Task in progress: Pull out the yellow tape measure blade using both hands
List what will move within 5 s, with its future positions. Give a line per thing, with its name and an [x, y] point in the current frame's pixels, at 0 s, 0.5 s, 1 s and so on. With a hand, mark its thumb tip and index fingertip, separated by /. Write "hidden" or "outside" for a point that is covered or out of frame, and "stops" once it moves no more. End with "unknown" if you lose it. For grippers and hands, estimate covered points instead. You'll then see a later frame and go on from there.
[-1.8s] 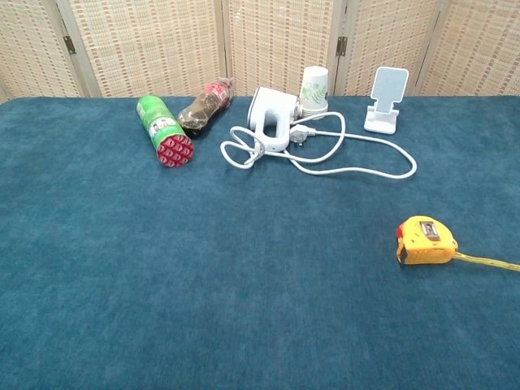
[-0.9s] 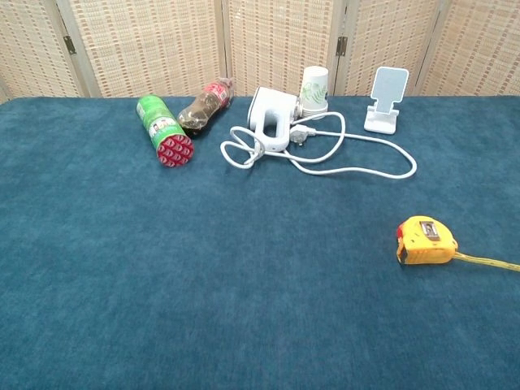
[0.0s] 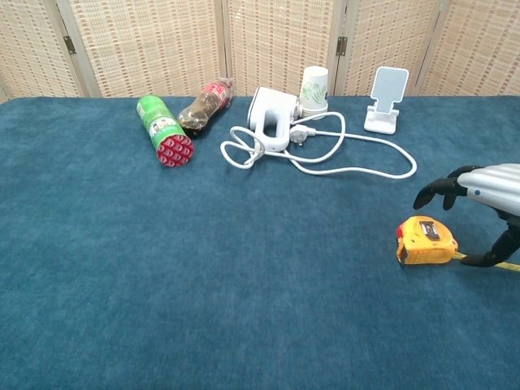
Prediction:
yellow tape measure: [426, 241] [426, 241] [422, 242] [395, 216] [338, 160] [264, 124] [228, 110] [210, 113] [200, 115] [197, 113] [192, 112]
left robot hand: outside outside outside outside [3, 87]/[24, 17] [62, 72]/[77, 14] [119, 88]/[128, 36] [144, 102]/[148, 53] [156, 112]/[156, 65] [155, 114]/[154, 67] [159, 113]/[158, 66]
right robot hand: [463, 261]/[416, 206] [448, 262]/[408, 216] [440, 263]/[404, 218] [410, 236]/[379, 192] [353, 180]/[325, 138] [279, 141]/[253, 102] [242, 126]/[225, 89] [223, 129]/[209, 93] [213, 131]/[201, 94] [211, 129]/[199, 92] [204, 128]/[194, 91]

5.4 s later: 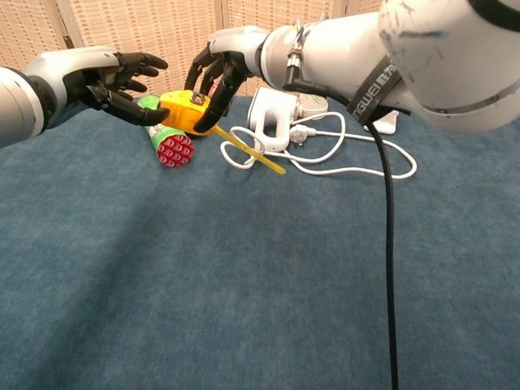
yellow tape measure: [185, 112] [182, 112] [186, 112] [190, 111] [196, 110] [203, 109] [204, 107] [221, 102] [266, 102] [323, 105] [369, 108]
left robot hand: [167, 112]/[166, 66] [169, 111]/[167, 65] [162, 109]/[158, 65] [150, 107]/[149, 67] [139, 103]/[148, 79] [138, 99]/[147, 91] [138, 96]/[145, 88] [123, 93]/[130, 85] [99, 94]/[105, 87] [75, 98]/[80, 91] [56, 102]/[61, 94]
right robot hand: [197, 128]/[188, 91] [194, 128]/[184, 91] [198, 128]/[189, 91] [202, 127]/[194, 90] [209, 125]/[200, 89] [215, 124]/[206, 88] [216, 122]/[207, 86] [233, 117]/[222, 81] [279, 117]/[264, 80] [337, 120]/[317, 83] [383, 123]/[360, 85]

